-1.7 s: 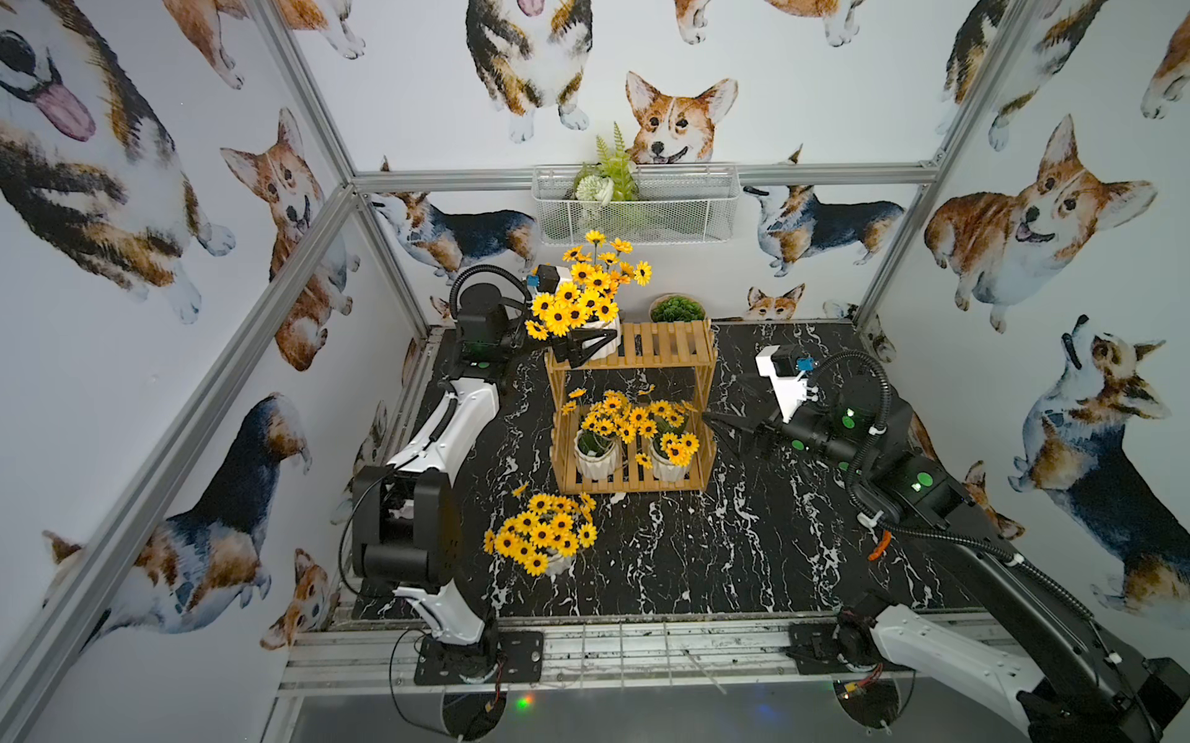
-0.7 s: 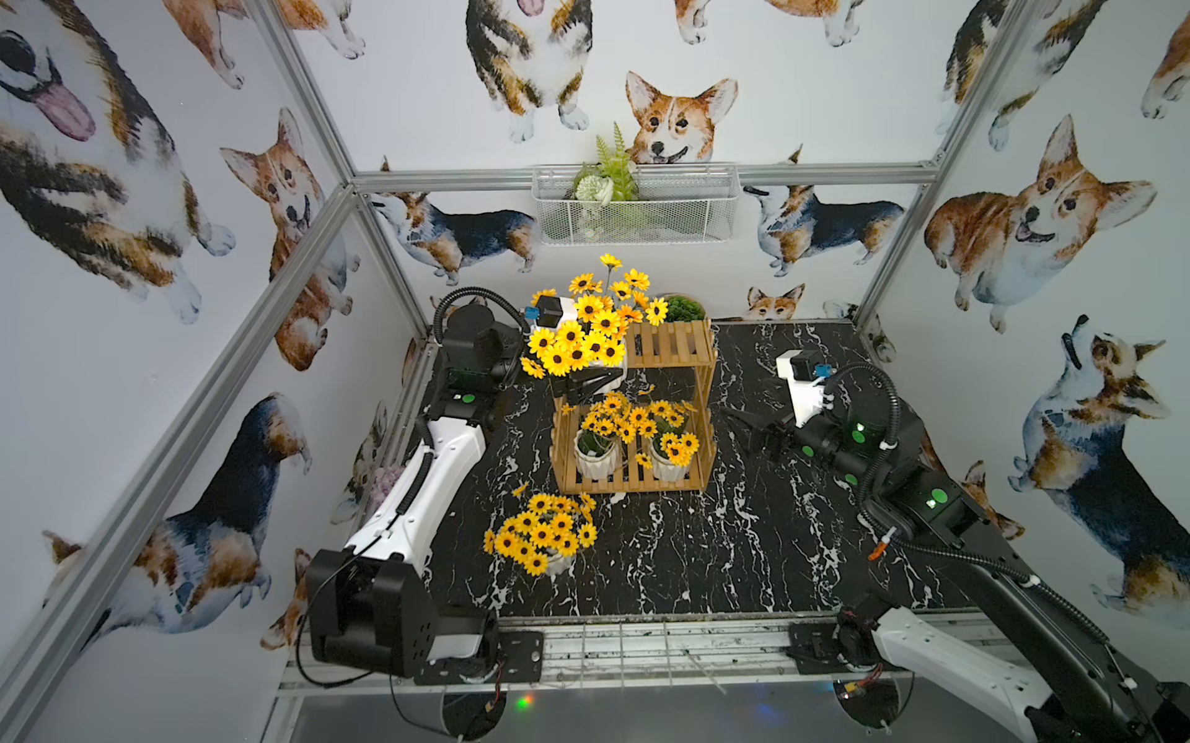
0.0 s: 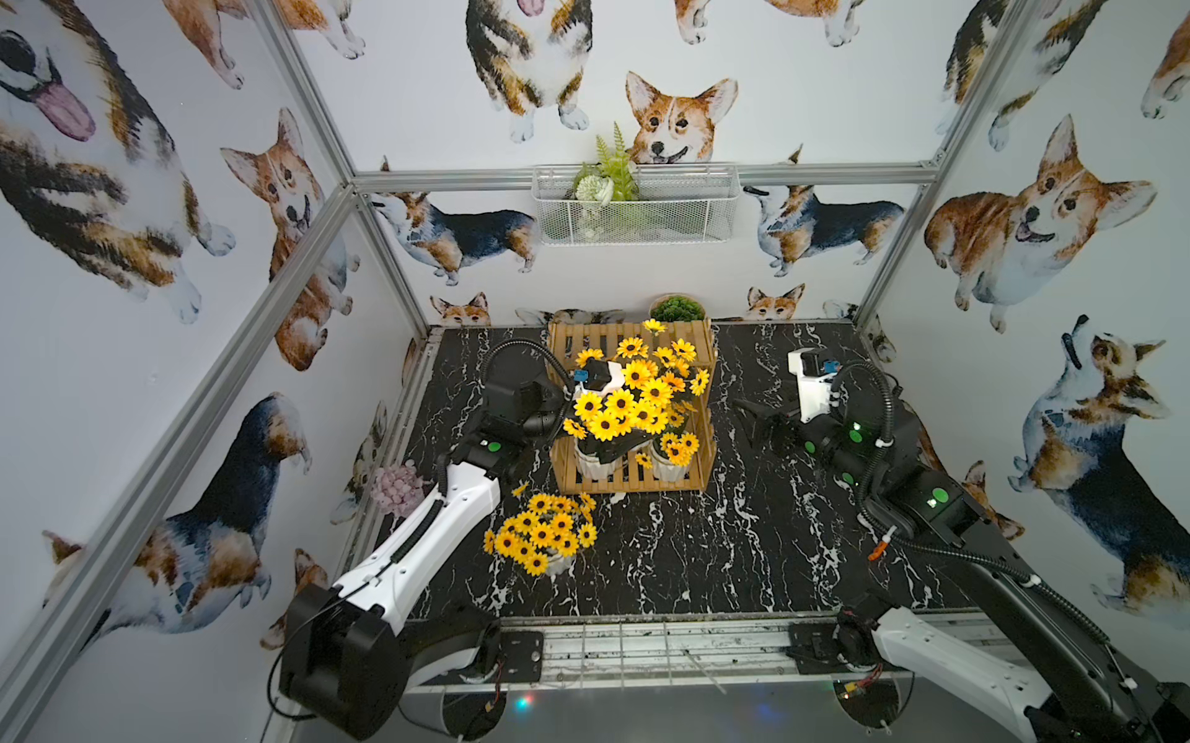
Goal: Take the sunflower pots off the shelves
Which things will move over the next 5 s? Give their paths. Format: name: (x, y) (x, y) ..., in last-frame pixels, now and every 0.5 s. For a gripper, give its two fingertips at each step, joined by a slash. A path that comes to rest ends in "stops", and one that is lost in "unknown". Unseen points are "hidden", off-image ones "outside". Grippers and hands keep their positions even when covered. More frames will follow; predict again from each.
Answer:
sunflower pot: (630, 399) (650, 427) (669, 446) (694, 466) (723, 481) (749, 492) (762, 498) (766, 502) (763, 506) stops
left gripper: (654, 435)/(640, 416) (667, 467)/(656, 447) (680, 485)/(673, 464) (698, 503)/(695, 480) (722, 517)/(723, 493) (744, 531)/(749, 507) (753, 537)/(761, 513) (757, 541)/(764, 516) (754, 543)/(761, 519) stops
right gripper: (738, 401)/(749, 429) (748, 390)/(758, 422) (755, 378)/(765, 412) (757, 366)/(766, 403) (758, 367)/(768, 404) (757, 381)/(766, 416) (755, 386)/(766, 422) stops

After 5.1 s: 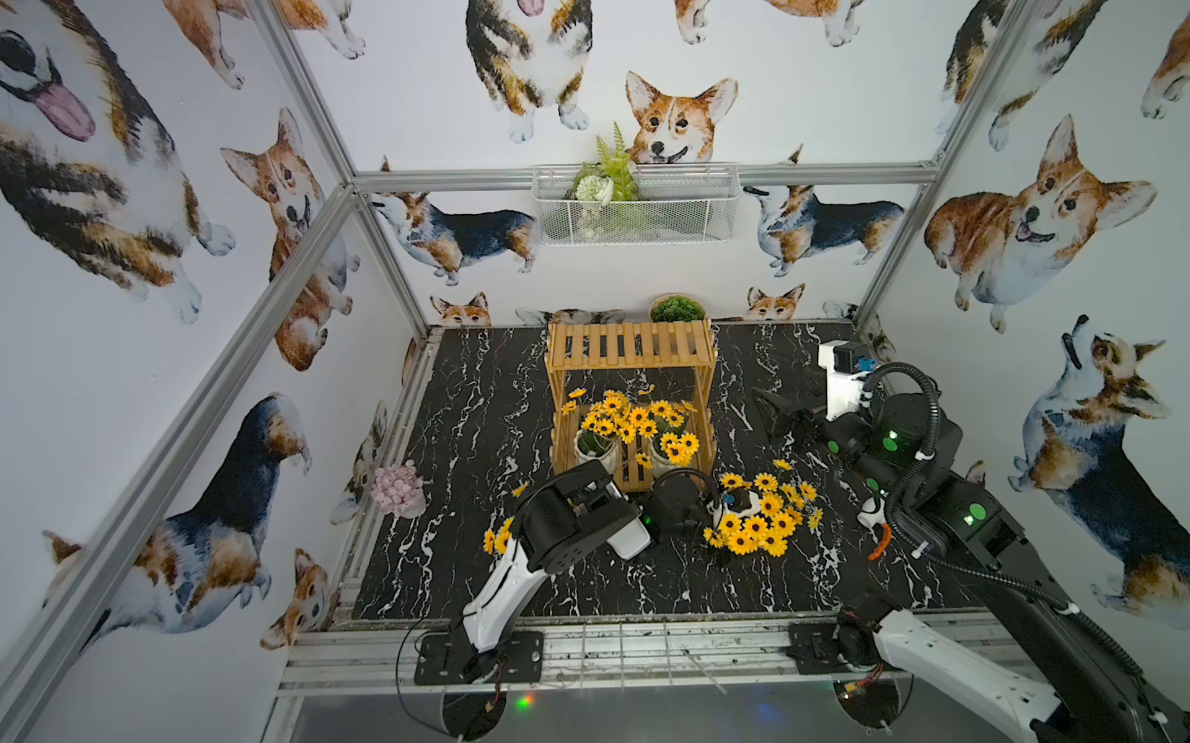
left gripper: (749, 548)/(757, 524) (747, 550)/(755, 526) (747, 550)/(755, 526) (745, 552)/(753, 525) (741, 556)/(751, 523) (736, 559)/(748, 520) (728, 557)/(741, 517) (720, 555)/(733, 514) (711, 550)/(724, 510) (701, 534)/(712, 495) (692, 502)/(694, 466)
right gripper: (753, 392)/(764, 427) (751, 392)/(764, 427) (751, 392)/(764, 427) (752, 392)/(765, 427) (753, 392)/(766, 428) (755, 394)/(768, 429) (755, 394)/(768, 429) (754, 394)/(767, 429) (752, 393)/(765, 428) (746, 395)/(760, 430) (733, 409)/(747, 440)

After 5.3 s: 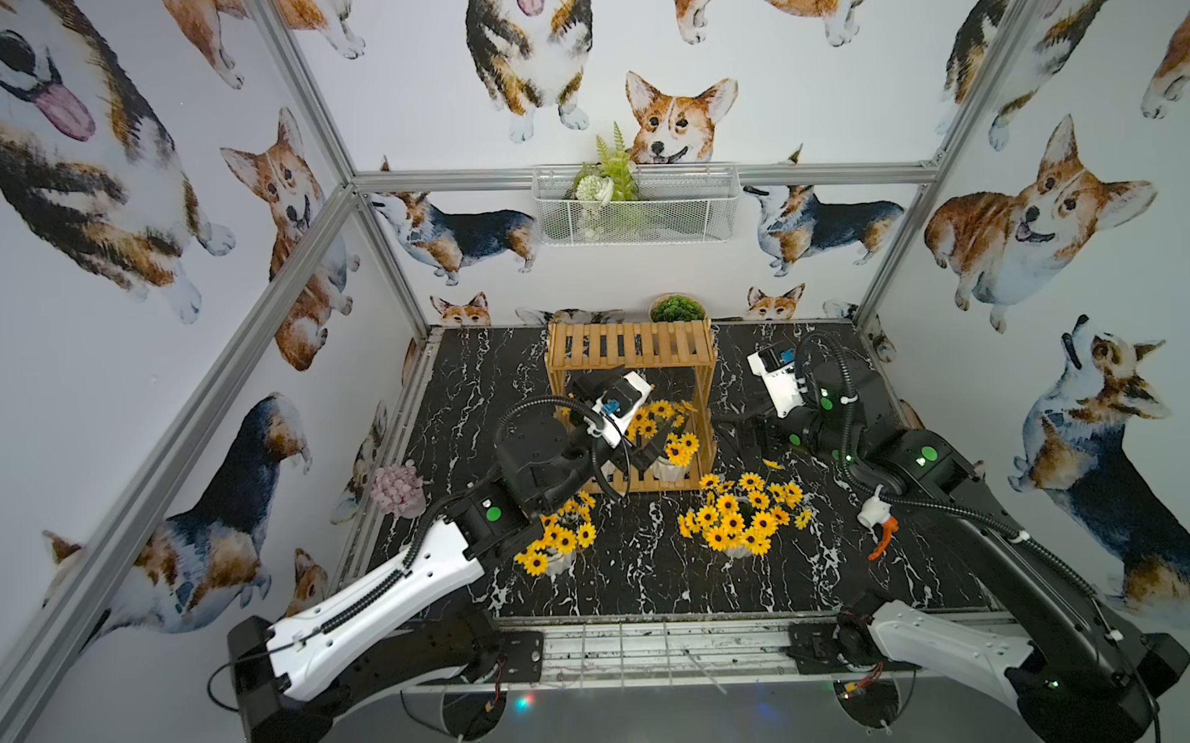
left gripper: (656, 457)/(645, 429) (580, 432)/(574, 402) (534, 418)/(532, 386) (527, 421)/(525, 386) (523, 423)/(521, 388) stops
right gripper: (708, 416)/(725, 451) (666, 457)/(688, 485) (630, 489)/(658, 513) (630, 485)/(660, 506) (637, 480)/(670, 496) (643, 474)/(681, 481) (647, 468)/(688, 470) (649, 464)/(690, 463) stops

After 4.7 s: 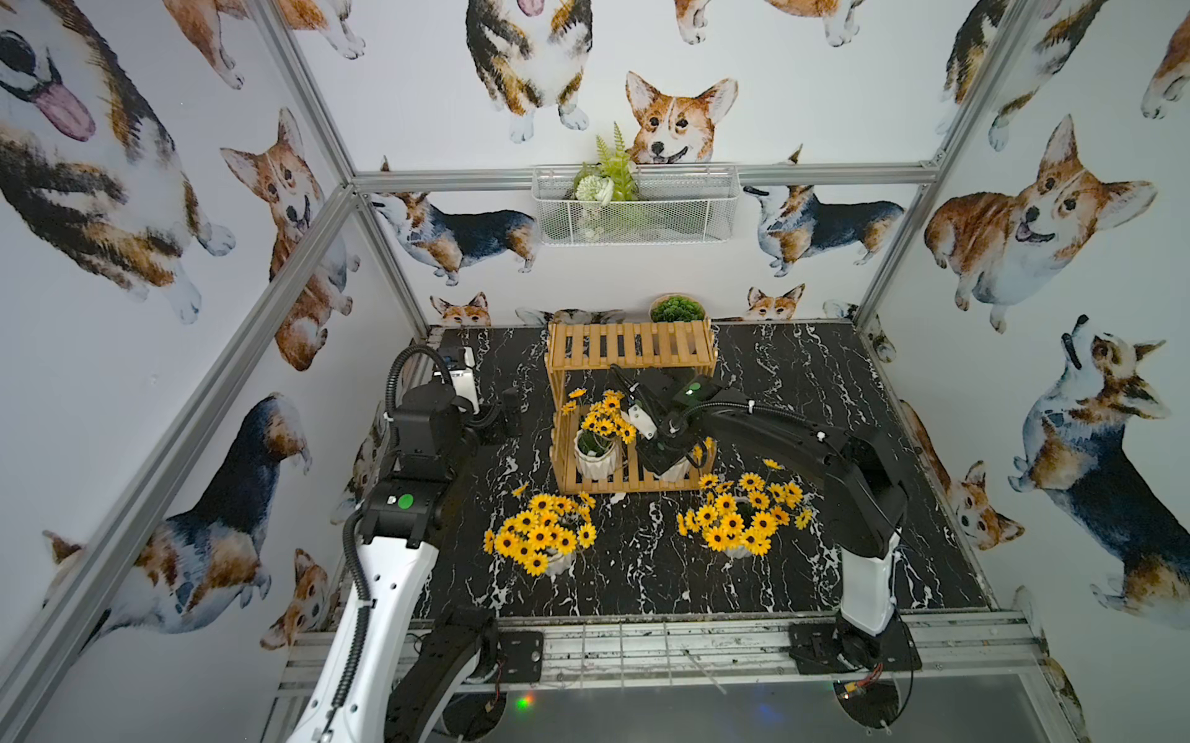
sunflower pot: (669, 442) (669, 442) (669, 444) (670, 450) (676, 466) (683, 492) (687, 505) (688, 511) stops
right gripper: (653, 464)/(688, 457) (654, 466)/(686, 457) (654, 468)/(686, 459) (653, 477)/(685, 467) (655, 494)/(689, 485) (659, 523)/(692, 513) (661, 538)/(694, 529) stops

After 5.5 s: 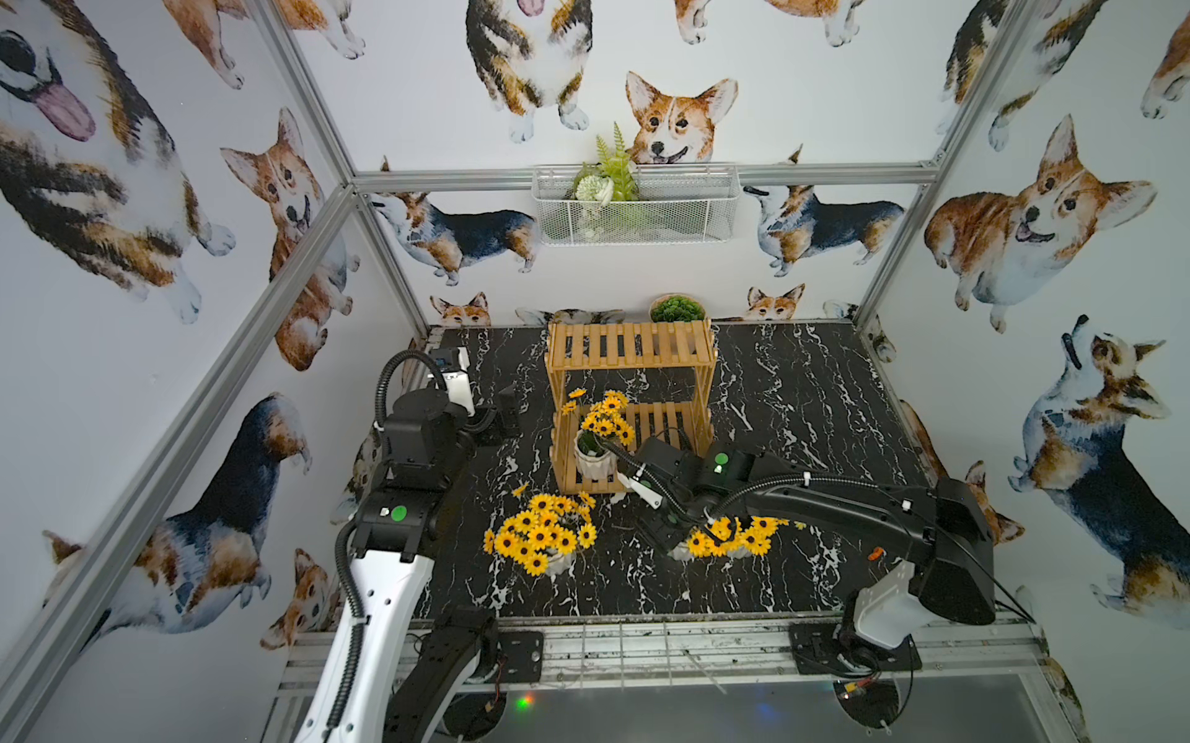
sunflower pot: (599, 437) (599, 437) (599, 437) (599, 437) (599, 437) (599, 437) (599, 437) (599, 438) (602, 441) (607, 448) (616, 467)
left gripper: (515, 429)/(513, 388) (515, 427)/(513, 386) (518, 424)/(517, 383) (526, 417)/(524, 376) stops
right gripper: (654, 541)/(695, 533) (638, 522)/(679, 518) (611, 486)/(650, 482) (584, 472)/(625, 470) (578, 462)/(619, 460) (577, 461)/(617, 455) (579, 463)/(615, 453) (581, 465)/(614, 454) (583, 467)/(617, 456) (589, 474)/(622, 463) (597, 494)/(631, 483)

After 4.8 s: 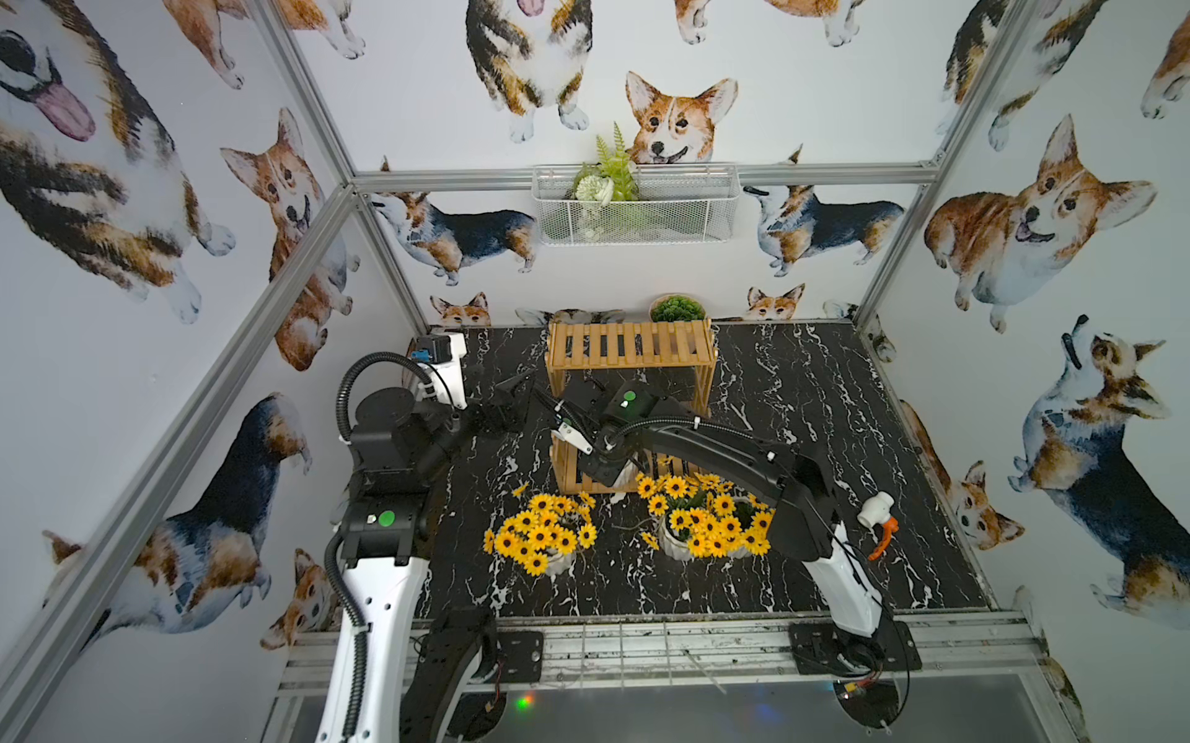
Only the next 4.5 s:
sunflower pot: (614, 457) (621, 489) (621, 503) stops
left gripper: (530, 414)/(530, 373) (528, 416)/(530, 375) (526, 420)/(528, 379) (525, 421)/(527, 380) (523, 423)/(525, 382) (522, 424)/(524, 383) (521, 424)/(523, 383) (516, 417)/(516, 376) (508, 415)/(506, 375) (502, 445)/(498, 412)
right gripper: (595, 483)/(628, 472) (602, 516)/(636, 505) (602, 531)/(636, 520) (601, 542)/(635, 531) (601, 549)/(634, 538) (599, 549)/(635, 539) (596, 548)/(636, 539) (616, 503)/(651, 510) (663, 439)/(688, 470) (761, 425)/(770, 459)

